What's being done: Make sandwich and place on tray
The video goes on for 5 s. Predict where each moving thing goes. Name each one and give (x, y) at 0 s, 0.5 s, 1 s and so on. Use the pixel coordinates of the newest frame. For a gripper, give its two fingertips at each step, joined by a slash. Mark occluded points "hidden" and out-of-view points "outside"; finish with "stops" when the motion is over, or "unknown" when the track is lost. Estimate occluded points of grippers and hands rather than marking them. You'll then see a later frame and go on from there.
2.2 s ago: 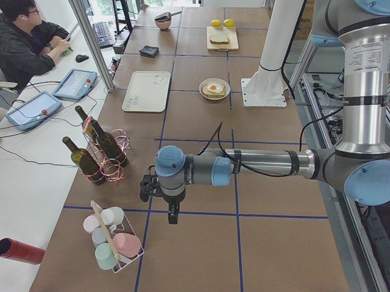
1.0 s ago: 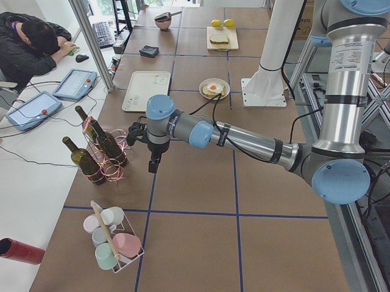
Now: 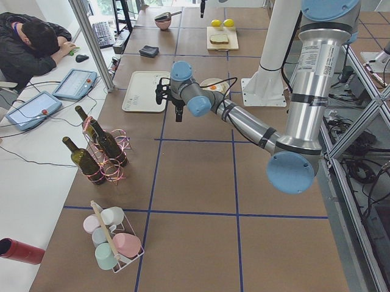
plain bread slice: (219, 39) (219, 39) (219, 39) (219, 39) (219, 39) (219, 39) (219, 39) (219, 39) (219, 39) (214, 42) (204, 50)
robot's left gripper: (178, 121)/(179, 105) (189, 104)/(188, 89) (192, 100)/(190, 85) stops
robot's right gripper: (203, 18)/(203, 15) (213, 28)/(213, 24) (218, 35)/(218, 31) (220, 36)/(219, 33) (220, 36)/(220, 34) (221, 37)/(220, 35) (221, 36)/(221, 36) (221, 36)/(221, 35) (221, 33)/(220, 33) (215, 36)/(215, 36) (205, 44)/(205, 45)

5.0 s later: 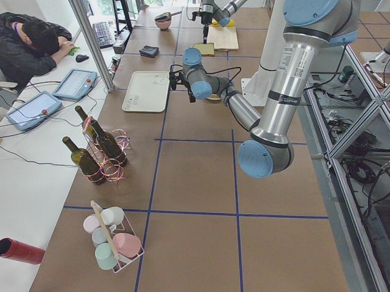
plain bread slice: (204, 49) (207, 63) (211, 76) (212, 79) (214, 82) (215, 85) hidden hidden hidden (214, 87) (214, 87)
robot's left gripper: (191, 101)/(189, 87) (191, 103)/(189, 89) (191, 103)/(189, 89) (191, 103)/(189, 89) (191, 104)/(188, 90) (193, 103)/(190, 89) (204, 102)/(201, 89) (212, 100)/(210, 93) (215, 103)/(214, 97) stops
robot's right gripper: (206, 44)/(205, 44) (206, 62)/(206, 62) (213, 75)/(213, 75) (215, 81)/(215, 81) (215, 81)/(215, 81) (215, 77)/(214, 77) (208, 69)/(208, 67) (203, 61)/(204, 57) (203, 58)/(204, 53) stops

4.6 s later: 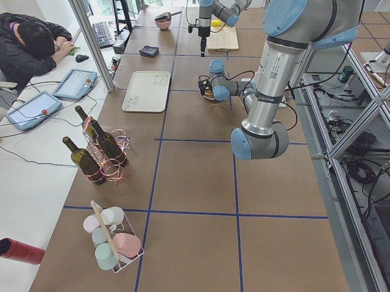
plain bread slice: (214, 87) (214, 87) (214, 87) (209, 80) (202, 74) (185, 76) (160, 78) (149, 79) (147, 80) (145, 82) (145, 83)
round white plate: (214, 89) (214, 89) (214, 88) (209, 82) (203, 76) (186, 79) (162, 80) (151, 82) (149, 83) (147, 84) (147, 86)
bread with fried egg: (214, 89) (214, 89) (214, 89) (209, 82) (202, 77) (185, 80) (160, 82) (149, 84) (147, 85) (145, 86) (145, 88)
robot's left gripper: (217, 102)/(215, 97) (217, 102)/(216, 98) (218, 100)/(218, 99) (216, 91)/(216, 91) (211, 86)/(210, 85) (190, 88)/(189, 87) (169, 89)/(169, 88) (160, 91)/(159, 91) (159, 92)/(159, 92) stops
robot's right gripper: (203, 57)/(204, 53) (202, 55)/(203, 51) (202, 54)/(203, 50) (200, 51)/(200, 46) (200, 42)/(199, 35) (200, 29)/(197, 23) (199, 20)/(196, 14) stops

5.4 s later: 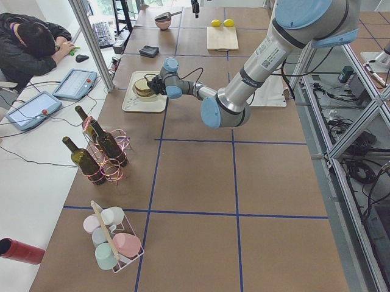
robot's left gripper: (159, 94)/(157, 92) (170, 99)/(165, 91) (179, 103)/(175, 90) (171, 114)/(171, 101) (162, 145)/(166, 131) (163, 195)/(170, 176) (172, 217)/(176, 195) (177, 216)/(180, 194) stops
robot's right gripper: (198, 18)/(196, 13) (198, 17)/(196, 11) (198, 10)/(195, 5) (199, 2)/outside (200, 0)/outside (201, 1)/outside stops

